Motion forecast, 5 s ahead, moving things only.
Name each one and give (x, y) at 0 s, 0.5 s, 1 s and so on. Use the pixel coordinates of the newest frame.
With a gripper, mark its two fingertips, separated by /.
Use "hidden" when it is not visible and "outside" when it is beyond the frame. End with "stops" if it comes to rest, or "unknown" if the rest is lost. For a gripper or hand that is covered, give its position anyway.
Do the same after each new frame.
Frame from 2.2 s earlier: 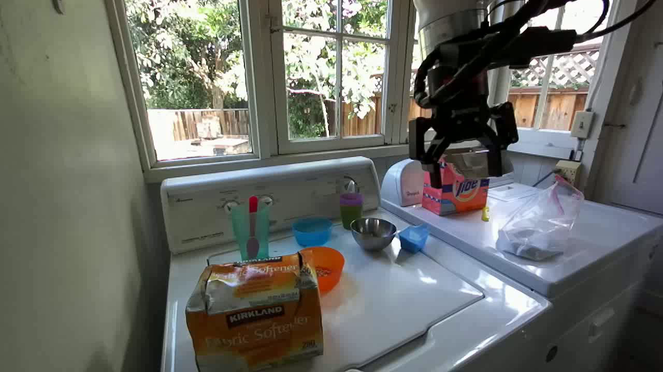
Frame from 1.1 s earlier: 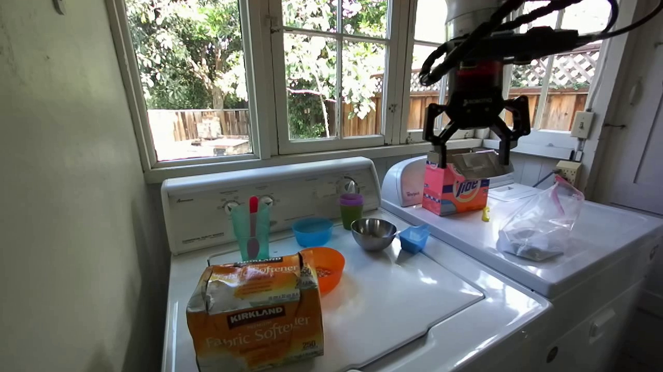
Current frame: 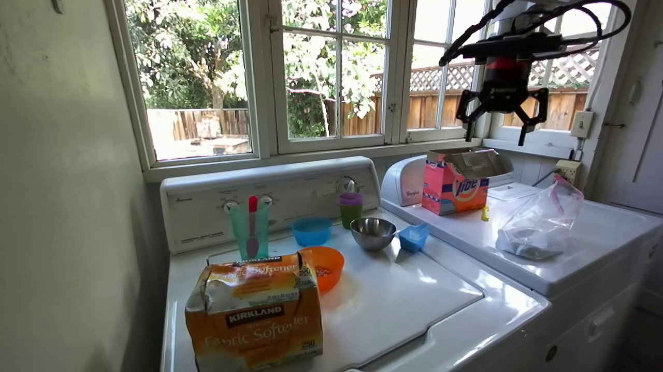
clear zip bag with pink seal: (541, 222) (541, 222) (541, 222) (541, 222) (541, 222) (541, 222) (540, 222) (539, 223) (537, 225) (534, 223) (525, 208)
gripper: (520, 147)/(471, 144) (541, 154)/(498, 151) (544, 166)/(507, 163) (546, 169)/(510, 168) (571, 174)/(532, 173) (573, 187)/(533, 184) (576, 195)/(537, 191) (583, 207)/(546, 203) (568, 212)/(546, 210) (550, 206)/(548, 206) (534, 187)/(533, 186)

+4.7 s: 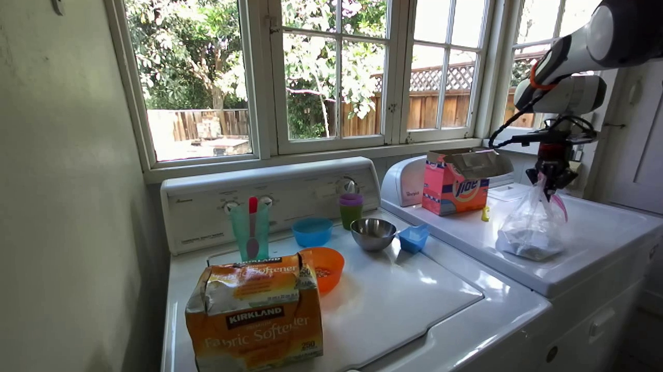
clear zip bag with pink seal: (532, 221) (522, 201) (522, 170) (525, 143) (520, 109) (514, 91) (510, 89) (497, 91) (486, 96) (482, 100) (477, 106)
gripper: (545, 202)/(545, 202) (527, 174)/(527, 174) (523, 140)/(522, 140) (534, 115)/(534, 115) (528, 81)/(527, 81) (518, 65)/(518, 65) (512, 64)/(511, 64) (500, 66)/(500, 66) (490, 73)/(490, 73) (484, 79)/(484, 79) (480, 83)/(480, 83)

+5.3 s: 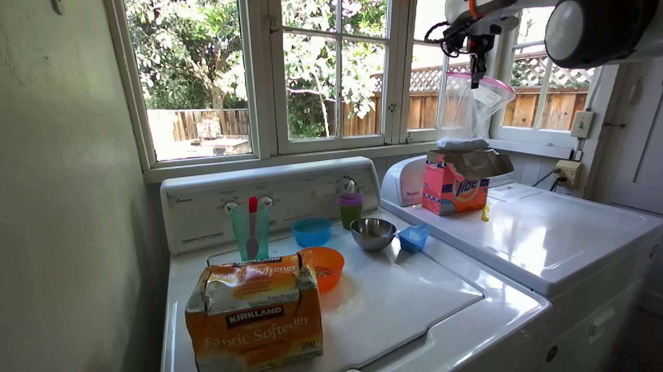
clear zip bag with pink seal: (472, 110) (470, 120) (467, 131) (467, 143) (470, 153) (465, 158) (462, 164) (462, 170) stops
gripper: (475, 88)/(475, 88) (471, 95)/(471, 94) (468, 103)/(468, 103) (469, 121)/(469, 121) (473, 132)/(473, 132) (464, 135)/(463, 135) (464, 139)/(464, 139) (467, 162)/(466, 162) (462, 157)/(462, 157) (461, 153)/(457, 151) (466, 140)/(453, 135)

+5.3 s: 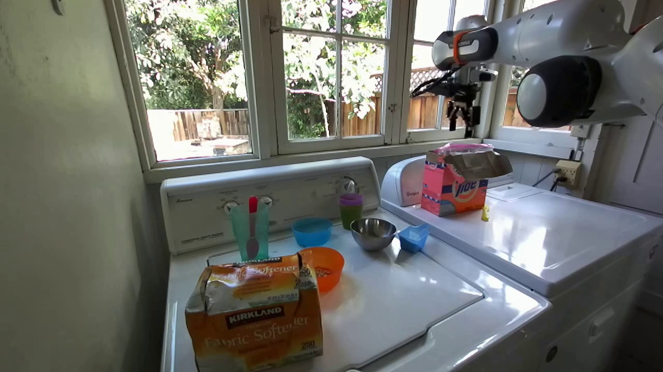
gripper: (469, 137)/(454, 131) (466, 139)/(456, 134) (463, 139)/(458, 137) (463, 139)/(458, 137) (460, 138)/(460, 138) (457, 143)/(456, 143) (455, 143)/(455, 143) (457, 149)/(457, 149) (456, 142)/(456, 142) (453, 130)/(453, 130) (451, 131)/(451, 131)

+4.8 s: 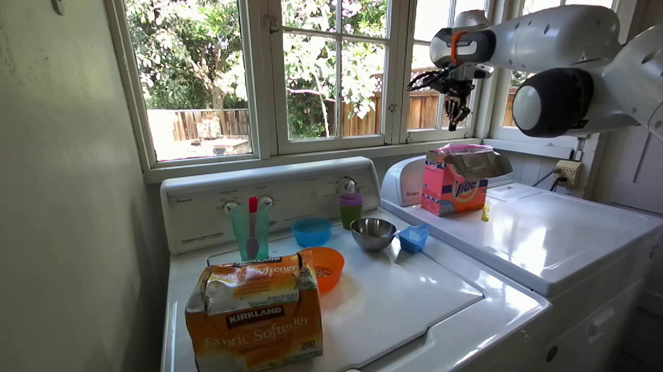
gripper: (453, 131)/(453, 131) (451, 135)/(450, 135) (452, 143)/(451, 143) (455, 148)/(455, 148) (460, 149)/(460, 149) (461, 156)/(461, 156) (458, 152)/(458, 152) (458, 152)/(457, 152) (458, 154)/(457, 153) (462, 155)/(453, 151) (465, 153)/(450, 148)

